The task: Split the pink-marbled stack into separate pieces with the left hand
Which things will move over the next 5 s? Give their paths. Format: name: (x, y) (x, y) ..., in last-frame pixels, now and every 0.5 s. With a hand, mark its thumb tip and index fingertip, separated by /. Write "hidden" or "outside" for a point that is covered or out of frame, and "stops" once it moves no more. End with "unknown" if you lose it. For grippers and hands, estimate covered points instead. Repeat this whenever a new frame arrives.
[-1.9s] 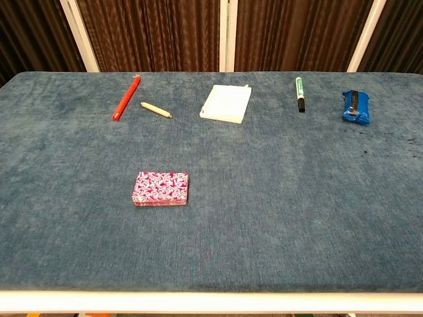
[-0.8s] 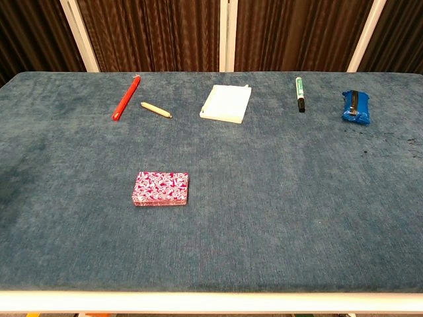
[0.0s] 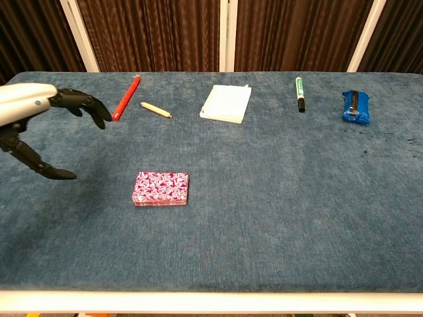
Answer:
pink-marbled card packet: (161, 187) (161, 187) (161, 187) (161, 187) (161, 187) (161, 187) (161, 187) (161, 187) (158, 181) (136, 159) (100, 145)
left robot hand: (75, 176)/(111, 120) (118, 184)/(147, 131) (145, 201)/(171, 149) (158, 205)/(181, 154) (159, 207)/(182, 157) (159, 207)/(180, 159) (159, 205)/(177, 163) (161, 203)/(176, 166) (157, 197)/(172, 160) (135, 175)/(148, 140) (101, 159)/(110, 125)

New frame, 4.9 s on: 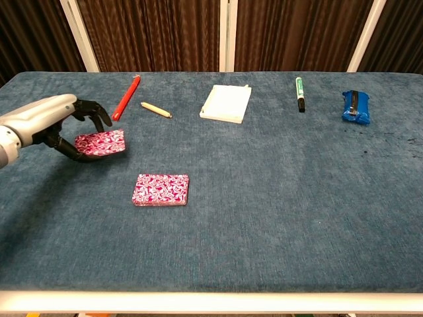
pink-marbled card packet: (100, 143) (99, 154) (99, 160) (99, 160) (99, 160) hidden hidden (99, 160) stops
left robot hand: (102, 157)/(110, 125) (99, 165)/(110, 125) (109, 172)/(125, 124) (135, 184)/(156, 132) (153, 201)/(172, 148) (158, 204)/(176, 154) (158, 203)/(175, 155) (158, 204)/(174, 158) (158, 203)/(173, 160) (159, 201)/(171, 162) (159, 197)/(167, 166)

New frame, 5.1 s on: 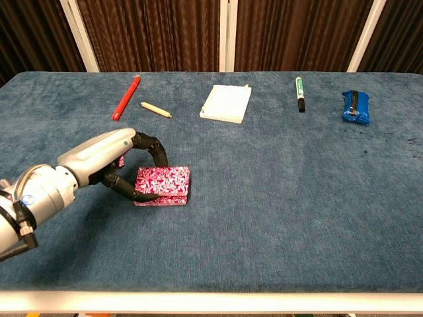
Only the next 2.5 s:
pink-marbled card packet: (162, 181) (157, 152) (158, 144) (160, 146) stops
left robot hand: (159, 196)/(165, 167) (153, 166)/(158, 139) (157, 157)/(159, 132) (147, 151)/(152, 107) (95, 146)/(106, 87) (26, 145)/(43, 79)

